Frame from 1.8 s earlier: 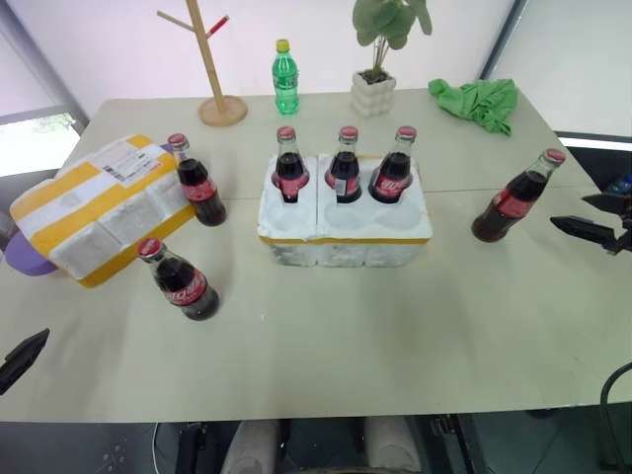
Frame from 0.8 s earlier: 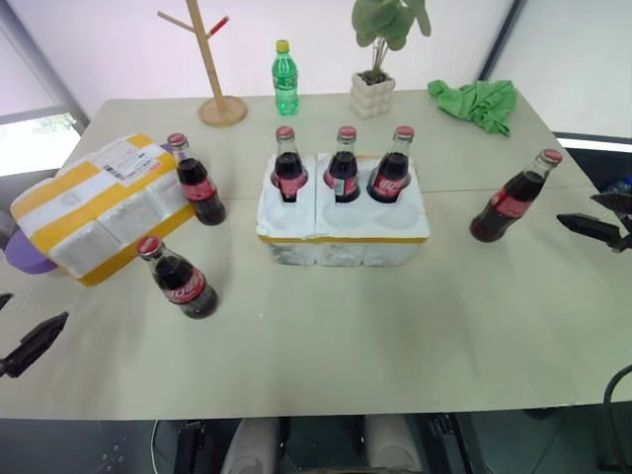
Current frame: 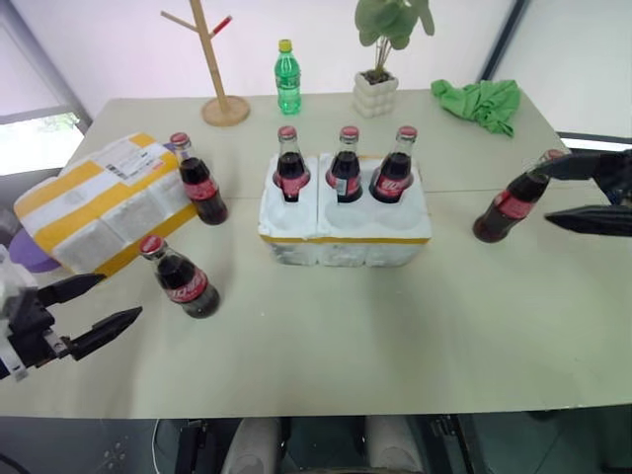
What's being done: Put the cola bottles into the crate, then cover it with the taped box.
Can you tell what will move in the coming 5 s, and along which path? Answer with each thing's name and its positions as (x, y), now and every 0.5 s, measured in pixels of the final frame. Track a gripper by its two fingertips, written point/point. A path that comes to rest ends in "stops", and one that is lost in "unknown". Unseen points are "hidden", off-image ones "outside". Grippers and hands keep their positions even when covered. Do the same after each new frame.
glass cola bottle: (183, 279) (188, 276) (190, 276) (190, 276) (178, 224) (197, 186) (243, 179) (288, 173) (298, 182) (298, 192) (300, 198)
glass cola bottle: (200, 183) (208, 179) stops
glass cola bottle: (515, 199) (524, 204) stops
white foam box with yellow tape: (108, 206) (116, 202) stops
left gripper: (106, 276)/(142, 308) (158, 271)/(188, 310) (183, 258)/(213, 292) (199, 253)/(224, 280) (200, 209)/(222, 236) (222, 176)/(242, 204) (264, 171)/(282, 198) (306, 167)/(322, 193) (301, 166)/(323, 195) (277, 154)/(310, 190) (229, 140)/(270, 174)
right gripper: (532, 170)/(543, 216) (471, 184)/(490, 236) (455, 185)/(473, 237) (450, 185)/(468, 234) (446, 192)/(463, 240) (441, 198)/(456, 246) (436, 200)/(448, 248) (432, 203)/(440, 250) (428, 203)/(436, 250) (425, 201)/(432, 249) (421, 198)/(428, 245)

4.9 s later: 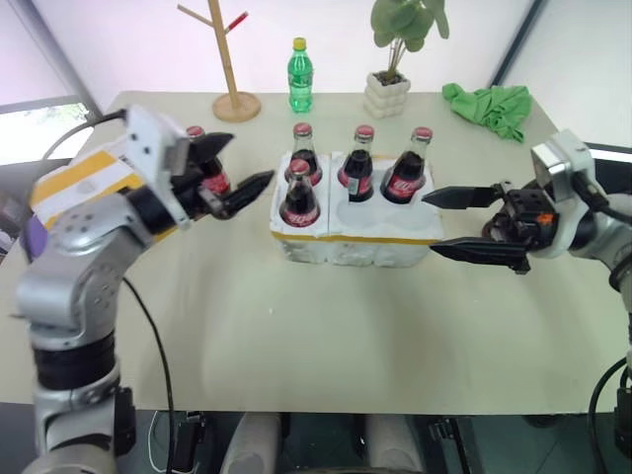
glass cola bottle: (211, 176) (211, 176) (211, 176) (211, 176) (212, 175) (210, 174) (254, 175) (298, 177) (338, 173) (374, 160) (375, 175)
left gripper: (234, 136)/(275, 172) (207, 156)/(247, 181) (181, 175)/(219, 190) (190, 168)/(228, 184) (199, 165)/(233, 181) (206, 166)/(232, 184) (255, 173)/(277, 197) (304, 180)/(321, 209) (346, 177)/(361, 210) (377, 162)/(393, 193) (374, 169)/(396, 198)
right gripper: (421, 199)/(429, 247) (420, 192)/(427, 239) (420, 185)/(425, 232) (419, 177)/(422, 222) (420, 176)/(423, 222) (423, 178)/(425, 222) (423, 180)/(425, 224) (424, 182)/(425, 225) (425, 185)/(426, 227) stops

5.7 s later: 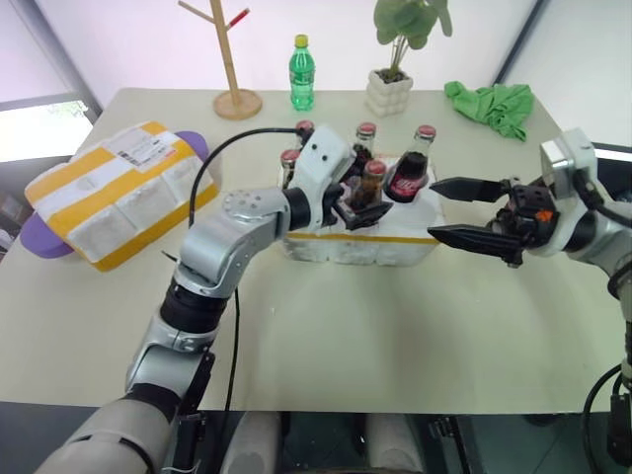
glass cola bottle: (366, 196) (361, 196) stops
glass cola bottle: (527, 204) (527, 204) (527, 204) (527, 204) (527, 204) (526, 202) (527, 201) (521, 141) (443, 152) (430, 168) (424, 179)
left gripper: (359, 176)/(392, 204) (328, 135)/(361, 173) (292, 148)/(313, 191) (275, 154)/(291, 198) (270, 156)/(286, 199) (271, 156)/(286, 200) (270, 161)/(286, 205) (272, 170)/(286, 214) (273, 173)/(288, 219) (271, 179)/(287, 225) (257, 177)/(277, 223)
right gripper: (429, 187)/(427, 230) (440, 188)/(434, 229) (480, 204)/(463, 234) (529, 215)/(502, 236) (548, 212)/(516, 222) (535, 199)/(505, 205) (518, 193)/(492, 200) (491, 146)/(470, 160) (414, 158)/(398, 179) (408, 172)/(391, 196) (412, 173)/(397, 199)

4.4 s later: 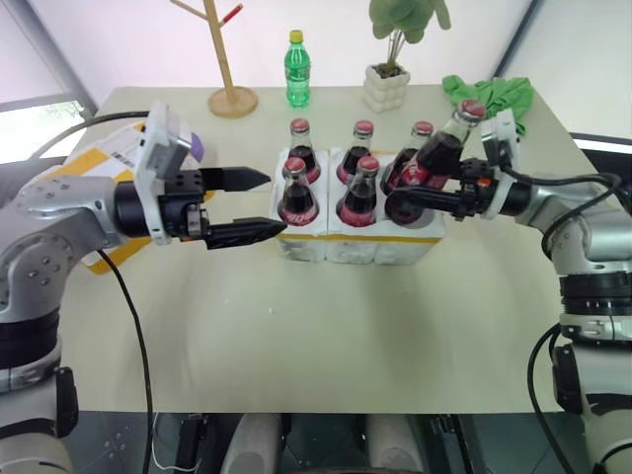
glass cola bottle: (432, 166) (425, 177) (419, 186) (414, 195) stops
white foam box with yellow tape: (114, 197) (114, 197) (114, 197) (114, 197) (114, 197) (114, 197) (114, 197) (111, 186) (97, 147) (157, 32) (319, 62)
left gripper: (272, 180)/(287, 225) (270, 178)/(287, 224) (206, 174)/(236, 218) (142, 170)/(185, 212) (53, 221)/(86, 251) (10, 259)/(25, 275) (36, 235)/(50, 253) (37, 225)/(44, 237) (11, 180)/(16, 190) (34, 40)/(39, 52) (196, 55)/(199, 67)
right gripper: (409, 170)/(392, 194) (405, 180)/(389, 203) (439, 147)/(426, 180) (473, 113)/(464, 156) (459, 121)/(459, 170) (440, 138)/(448, 190) (434, 139)/(441, 191) (433, 138)/(439, 189) (441, 141)/(444, 189) (474, 148)/(470, 189) (495, 162)/(487, 198)

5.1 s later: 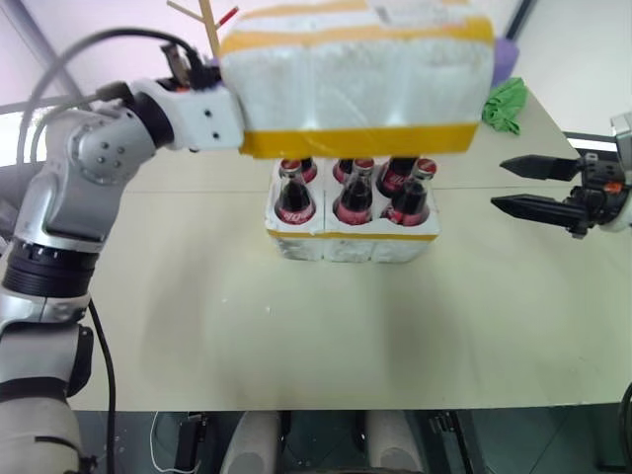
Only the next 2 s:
white foam box with yellow tape: (355, 76) (361, 136) (362, 163) stops
left gripper: (235, 67)/(237, 79) (252, 122)/(254, 133) (248, 157)/(254, 175) (222, 172)/(238, 209) (196, 187)/(223, 242)
right gripper: (499, 165)/(490, 200) (495, 159)/(485, 194) (492, 157)/(481, 191) stops

